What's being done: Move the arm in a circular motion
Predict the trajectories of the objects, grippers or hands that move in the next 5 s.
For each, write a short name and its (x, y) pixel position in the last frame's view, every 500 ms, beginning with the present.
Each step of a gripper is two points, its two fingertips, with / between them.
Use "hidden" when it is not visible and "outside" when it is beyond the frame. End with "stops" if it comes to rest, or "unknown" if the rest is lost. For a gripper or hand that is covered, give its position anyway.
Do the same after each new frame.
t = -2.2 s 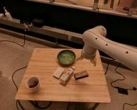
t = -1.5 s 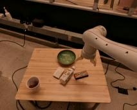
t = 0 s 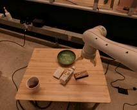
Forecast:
robot's right gripper: (94, 67)/(77, 62) (92, 69)/(75, 65) (100, 75)/(81, 72) (111, 77)/(93, 70) (118, 71)/(100, 63) (118, 71)/(99, 63) (118, 71)/(99, 63) (129, 67)/(110, 57) (129, 60)/(113, 51) (116, 57)/(102, 52) (103, 53)/(90, 49)

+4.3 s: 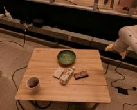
robot's right gripper: (121, 59)/(106, 52) (108, 54)/(94, 50) (98, 55)/(85, 52) (93, 60)/(80, 59) (87, 65)/(73, 68) (93, 74)/(79, 80) (117, 69)/(100, 72) (117, 60)/(101, 60) (115, 54)/(99, 53) (105, 53)/(90, 52) (89, 57)/(76, 58)

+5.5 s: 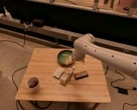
robot's right gripper: (82, 64)/(67, 65) (85, 71)/(69, 75) (103, 73)/(86, 76) (116, 65)/(98, 64) (119, 60)/(102, 57) (111, 55)/(96, 52) (96, 57)/(82, 56) (86, 62)/(72, 63) (85, 68)/(70, 69) (98, 75)/(81, 76) (116, 66)/(98, 62)

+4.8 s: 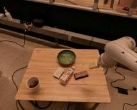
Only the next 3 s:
robot's right gripper: (110, 70)/(92, 68) (120, 61)/(103, 56) (117, 55)/(102, 50) (103, 56)/(90, 51) (91, 65)/(77, 61) (89, 71)/(74, 71) (93, 76)/(77, 79)

